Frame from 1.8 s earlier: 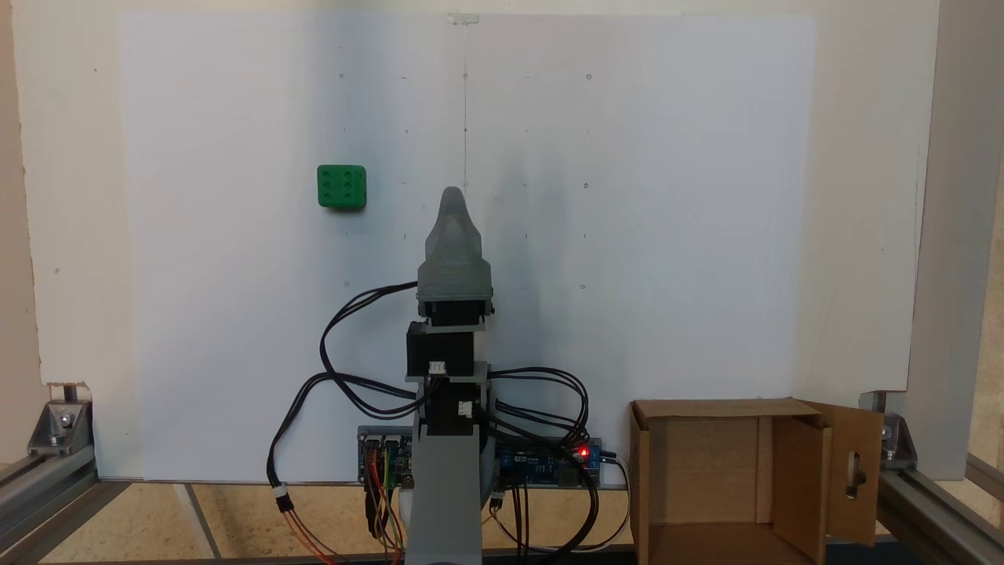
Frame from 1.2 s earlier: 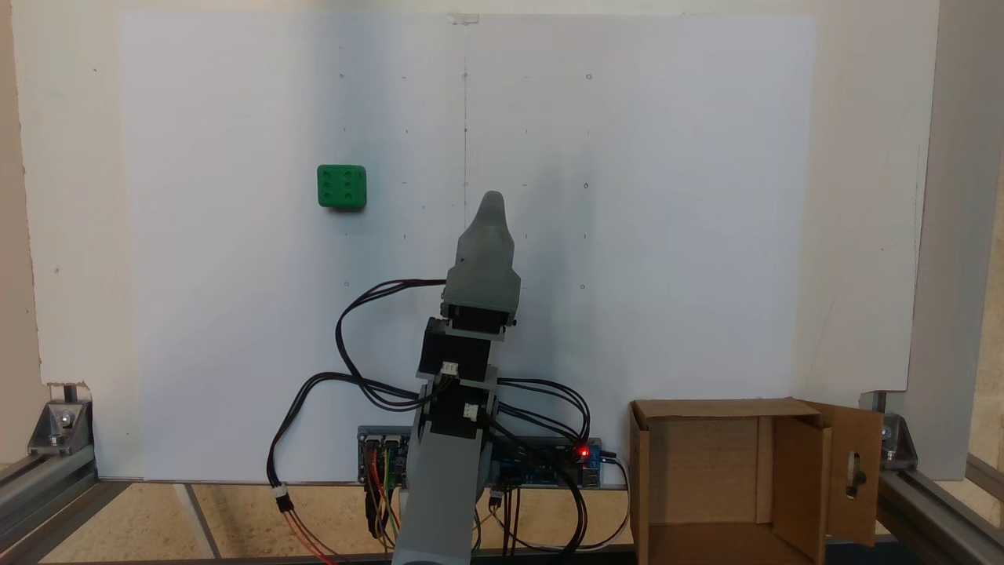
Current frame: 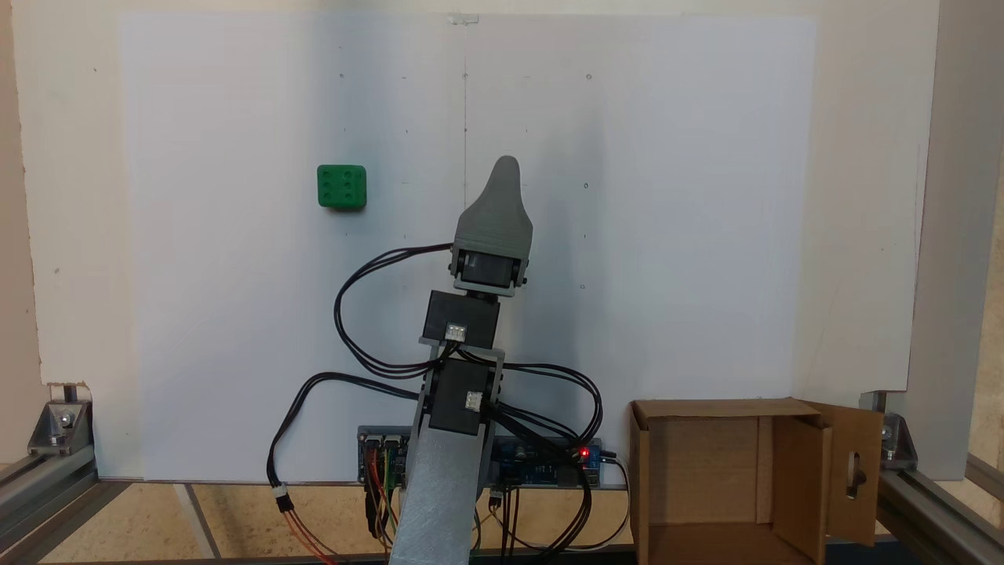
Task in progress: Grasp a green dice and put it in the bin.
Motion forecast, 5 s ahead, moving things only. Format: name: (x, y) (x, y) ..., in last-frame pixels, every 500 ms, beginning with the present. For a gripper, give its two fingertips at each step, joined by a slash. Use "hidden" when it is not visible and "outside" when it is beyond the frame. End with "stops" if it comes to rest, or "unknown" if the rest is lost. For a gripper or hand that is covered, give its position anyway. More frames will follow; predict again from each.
gripper: (507, 157)/(497, 166) (475, 140)/(465, 185) (396, 220)/(393, 288) (343, 210)/(346, 282) (331, 190)/(324, 260) (330, 173)/(322, 243) (320, 160)/(313, 230) (325, 152)/(317, 220) (323, 149)/(316, 216) (334, 153)/(325, 217) (340, 149)/(332, 211)

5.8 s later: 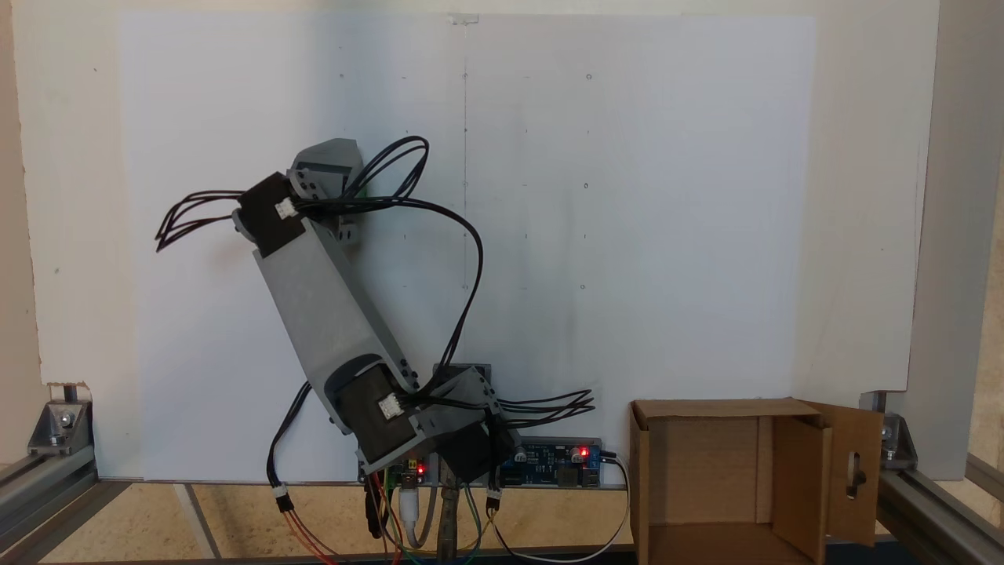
green dice: hidden hidden hidden hidden hidden hidden (720, 435) (729, 482) (737, 477) hidden (711, 480)
gripper: (352, 155)/(342, 211) (351, 158)/(342, 207) (352, 166)/(345, 205) (357, 184)/(351, 214) (362, 175)/(349, 209) (573, 201)/(542, 224) (747, 423)/(708, 427) (754, 479)/(722, 480) (791, 502)/(731, 501) (836, 319)/(754, 334) (498, 69)/(486, 135)

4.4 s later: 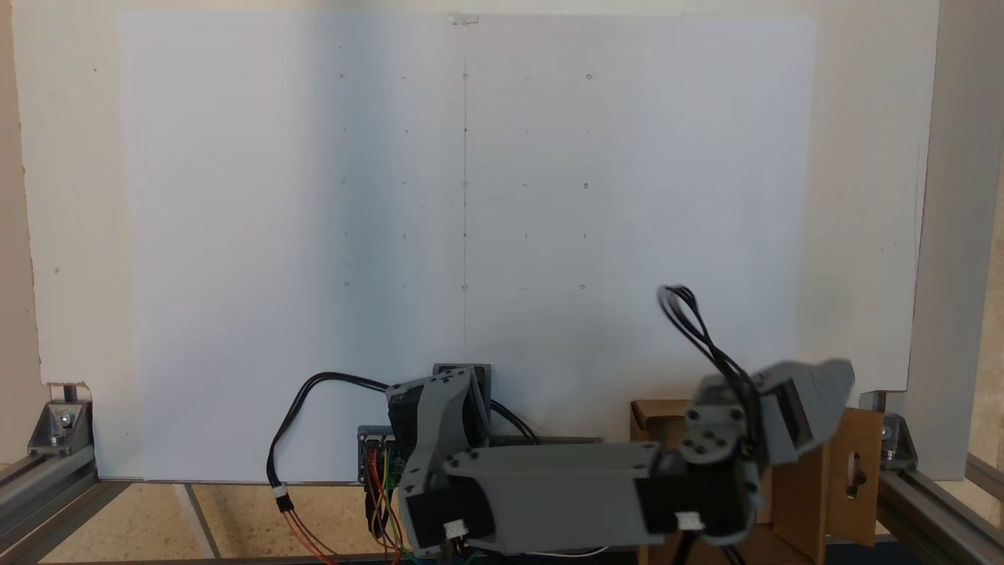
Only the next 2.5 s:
gripper: (853, 382)/(771, 389) (571, 96)/(541, 159) (476, 117)/(470, 167) (449, 141)/(450, 166) (454, 187)/(454, 190) (457, 222)/(457, 207)

